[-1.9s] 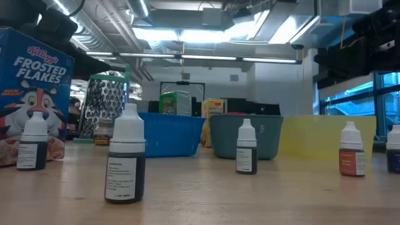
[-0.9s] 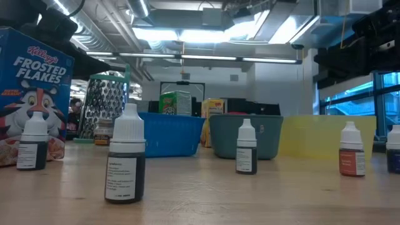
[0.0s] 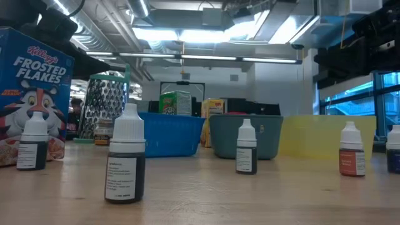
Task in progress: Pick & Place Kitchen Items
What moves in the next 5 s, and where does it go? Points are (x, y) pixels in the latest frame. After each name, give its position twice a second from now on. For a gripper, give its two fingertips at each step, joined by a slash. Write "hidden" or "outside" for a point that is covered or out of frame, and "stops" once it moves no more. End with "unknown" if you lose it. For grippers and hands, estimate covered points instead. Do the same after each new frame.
robot's right gripper: (314, 58)/(314, 59) (314, 58)/(314, 59) (311, 61)/(311, 61) (311, 58)/(311, 58) (314, 49)/(312, 51) (332, 9)/(320, 28) (354, 3)/(336, 24) outside/(396, 55) outside (387, 30)/(394, 50) (379, 30)/(390, 58)

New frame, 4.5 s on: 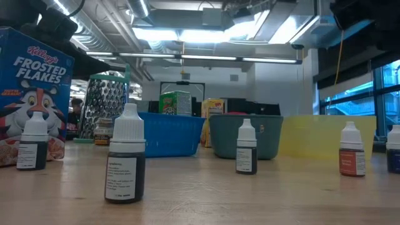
robot's right gripper: (387, 30)/(394, 50) (379, 30)/(390, 58) (352, 5)/(361, 44) (344, 4)/(347, 44) outside/(373, 24) outside outside outside outside outside outside

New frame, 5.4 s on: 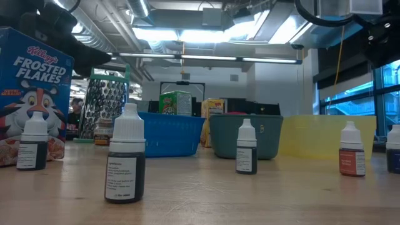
orange squeeze bottle with yellow nozzle: hidden hidden hidden hidden hidden hidden (316, 25) (277, 54) (256, 88) (247, 110) (249, 116)
robot's left gripper: (110, 59)/(110, 58) (111, 58)/(110, 58) (111, 58)/(110, 58) (110, 57)/(109, 57) (109, 57)/(109, 57) (109, 57)/(109, 57) (111, 45)/(110, 45) (124, 24)/(124, 24) (130, 42)/(130, 42) (132, 50)/(132, 50) (132, 52)/(132, 52)
robot's right gripper: outside outside outside outside outside outside (335, 4)/(336, 17) (273, 48)/(275, 55) (259, 95)/(260, 99) (248, 99)/(249, 102) (256, 115)/(257, 116)

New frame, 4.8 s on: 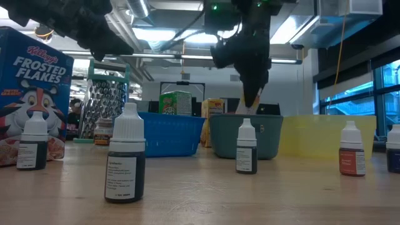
orange squeeze bottle with yellow nozzle: (246, 114) (254, 121) (260, 123) (262, 123) (262, 126) stops
robot's right gripper: (249, 108)/(250, 110) (261, 115)/(262, 116) (260, 115)/(261, 116) (266, 114)/(267, 116) (265, 118)/(267, 120) (262, 119)/(265, 121) (259, 119)/(263, 121) (259, 119)/(264, 122) (258, 118)/(265, 122) (261, 116)/(267, 120) (253, 92)/(259, 97)

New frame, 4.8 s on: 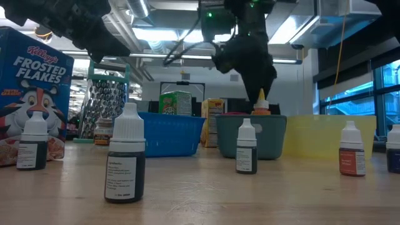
robot's left gripper: (129, 53)/(129, 53) (129, 53)/(129, 53) (126, 55)/(126, 55) (131, 52)/(131, 51) (132, 52)/(129, 45) (137, 51)/(134, 49) (151, 37)/(148, 35) (149, 42)/(146, 41) (149, 61)/(137, 62) (169, 68)/(160, 69) (171, 68)/(159, 67)
robot's right gripper: (254, 102)/(260, 107) (252, 86)/(258, 92) (250, 87)/(257, 92) (249, 87)/(257, 92) (248, 86)/(256, 92) (256, 82)/(260, 90) (250, 72)/(253, 74) (248, 33)/(250, 37) (255, 21)/(257, 29) (259, 5)/(263, 11) (256, 7)/(260, 12)

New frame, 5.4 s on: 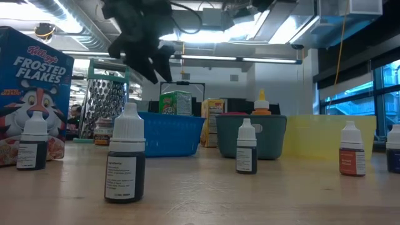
small green cereal box: (175, 121) (175, 121) (175, 121) (175, 121) (175, 121) (174, 121) (170, 109) (165, 78) (165, 43) (165, 16) (168, 17)
robot's left gripper: (170, 81)/(156, 82) (173, 93)/(159, 95) (176, 91)/(163, 93) (177, 91)/(164, 93) (178, 98)/(166, 100) (177, 107)/(167, 109) (168, 106)/(163, 107) (161, 50)/(157, 51) (160, 7)/(153, 5) stops
robot's right gripper: (256, 7)/(260, 12) (256, 8)/(260, 12) (256, 8)/(260, 12) (256, 8)/(260, 12) (255, 7)/(260, 12) (255, 8)/(260, 12) (250, 7)/(256, 9) (227, 2)/(236, 0) outside outside outside

